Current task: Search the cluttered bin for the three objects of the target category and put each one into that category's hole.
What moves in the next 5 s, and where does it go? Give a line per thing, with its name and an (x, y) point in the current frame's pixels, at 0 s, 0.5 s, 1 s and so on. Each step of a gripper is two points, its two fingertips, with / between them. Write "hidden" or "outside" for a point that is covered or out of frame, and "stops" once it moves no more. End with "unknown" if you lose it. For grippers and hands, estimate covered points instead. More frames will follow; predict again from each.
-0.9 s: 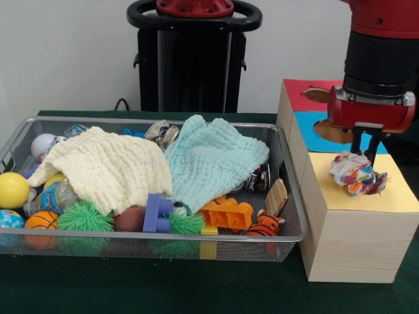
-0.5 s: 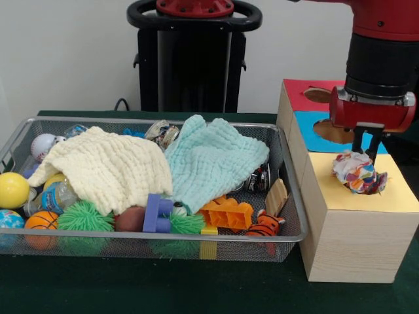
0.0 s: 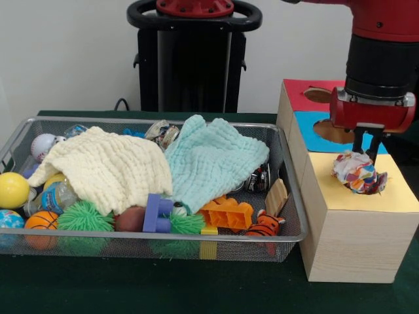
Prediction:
black two-finger gripper: (355, 169)/(369, 171) (344, 168)/(386, 172) (357, 156)/(399, 162) (367, 144)/(410, 149) (381, 138)/(405, 140) (382, 138)/(394, 139) (367, 143)/(380, 145) (353, 154)/(366, 156) (347, 161)/(359, 163) (346, 163)/(358, 166) (346, 170)/(358, 173)

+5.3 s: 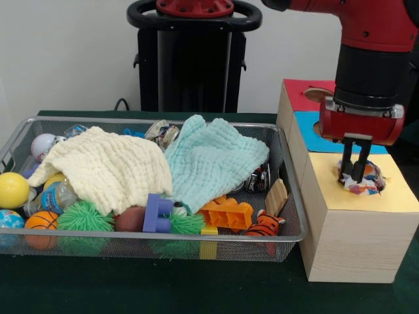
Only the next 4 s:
crumpled multicolored paper ball: (362, 178) (363, 180) hidden hidden (361, 195) (360, 192) stops
black two-finger gripper: (344, 179)/(357, 182) (348, 183)/(361, 186) (350, 196)/(363, 198) (351, 198)/(364, 200) (353, 189)/(365, 191) (367, 157)/(380, 159) (368, 132)/(380, 134) (351, 125)/(364, 128) (340, 124)/(353, 127)

